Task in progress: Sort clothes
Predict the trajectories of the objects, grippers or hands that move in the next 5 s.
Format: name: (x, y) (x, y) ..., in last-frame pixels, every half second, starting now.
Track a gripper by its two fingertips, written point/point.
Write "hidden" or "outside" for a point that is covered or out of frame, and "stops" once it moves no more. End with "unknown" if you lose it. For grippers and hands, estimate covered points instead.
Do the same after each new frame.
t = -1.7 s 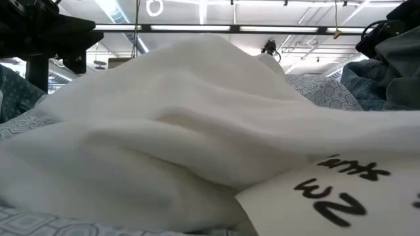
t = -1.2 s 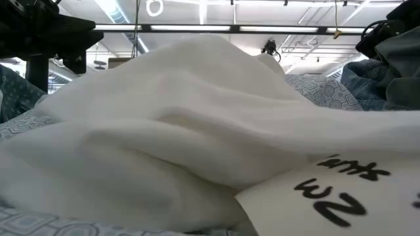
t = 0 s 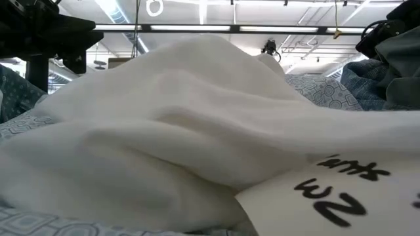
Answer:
robot's right gripper: (339, 91)/(329, 97) (339, 91)/(329, 97) (339, 91)/(329, 97) (339, 91)/(329, 98) (337, 87)/(329, 96) (330, 90)/(326, 97) (335, 104)/(331, 110) (320, 92)/(318, 97) (317, 58)/(318, 65) (350, 32)/(346, 48) (414, 45)/(399, 62)

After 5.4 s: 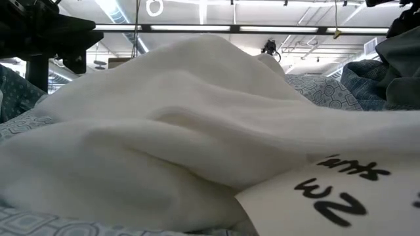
dark gray garment: (404, 71) (404, 71) (404, 71) (404, 71) (401, 66) (387, 58) (346, 44) (276, 30) (214, 26) (196, 36) hidden
robot's left gripper: (103, 35)/(95, 26) (103, 35)/(95, 26) (103, 35)/(95, 26) (103, 35)/(95, 26) (103, 35)/(95, 26) (103, 35)/(95, 26) (103, 35)/(95, 26) (103, 34)/(95, 25) (107, 42)/(102, 34) (112, 56)/(109, 52) (116, 49)/(114, 45)
robot's right gripper: outside/(418, 60) outside outside outside outside outside outside outside outside outside (190, 22)/(190, 23)

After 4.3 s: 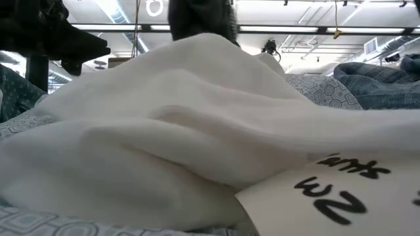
dark gray garment: (202, 31) (186, 43) hidden hidden hidden hidden hidden hidden hidden hidden hidden
robot's left gripper: (110, 51)/(107, 45) (113, 56)/(111, 53) (112, 49)/(110, 44) (118, 44)/(116, 38) (118, 46)/(116, 37) (119, 32)/(117, 21) (101, 7)/outside outside outside outside outside
robot's right gripper: outside outside (192, 36)/(194, 40) (201, 37)/(206, 45) (233, 46)/(237, 53) outside/(274, 1) (312, 27)/(312, 39) (327, 47)/(327, 58) (332, 44)/(331, 55) stops

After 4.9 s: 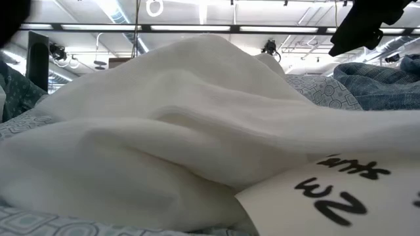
black garment: (9, 17) (136, 28) (168, 21) (180, 31) hidden hidden hidden hidden hidden hidden hidden
small black garment: hidden hidden hidden hidden hidden hidden hidden hidden hidden (299, 69) (237, 42)
robot's left gripper: outside outside outside outside (171, 40)/(175, 37) (169, 22)/(171, 18) (171, 29)/(173, 22) (159, 55)/(159, 47) (149, 48)/(148, 39) (149, 77)/(148, 69) (160, 70)/(159, 63)
robot's right gripper: (332, 44)/(330, 55) (332, 44)/(330, 55) (329, 58)/(329, 67) (329, 59)/(328, 67) (329, 60)/(328, 67) (308, 56)/(310, 63) (292, 62)/(296, 68) (296, 109)/(302, 109) (300, 124)/(301, 124) (294, 47)/(294, 47) outside

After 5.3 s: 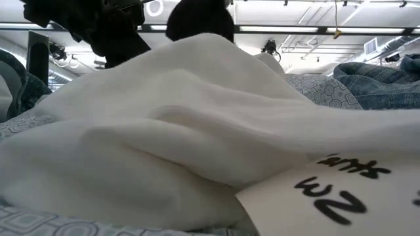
red sock: hidden hidden hidden hidden hidden hidden (279, 51) (229, 41) hidden hidden hidden
robot's left gripper: (159, 71)/(159, 63) (158, 71)/(157, 63) (158, 71)/(157, 63) (158, 71)/(157, 63) (159, 70)/(158, 61) (159, 70)/(159, 62) (159, 70)/(159, 62) (159, 70)/(159, 62) (159, 71)/(158, 63) (165, 69)/(165, 61) (200, 72)/(200, 65)
robot's right gripper: outside (208, 16)/(212, 21) (242, 2)/(245, 10) (288, 40)/(289, 47) (295, 123)/(295, 123) (293, 161)/(293, 161) (285, 64)/(285, 64) (223, 3)/(223, 4) (201, 54)/(203, 55) (232, 31)/(235, 36) (279, 15)/(280, 25)

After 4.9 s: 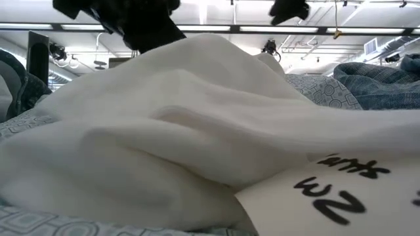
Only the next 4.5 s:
robot's left gripper: (196, 65)/(196, 57) (222, 89)/(224, 84) (226, 101)/(226, 101) (237, 17)/(237, 17) (210, 11)/(210, 11) (197, 46)/(200, 44) (177, 20)/(178, 16) (110, 34)/(111, 28) (47, 85)/(49, 81) (31, 124)/(41, 117)
robot's right gripper: (270, 16)/(272, 24) (310, 22)/(309, 32) (315, 22)/(312, 35) (312, 47)/(310, 59) (316, 61)/(314, 73) stops

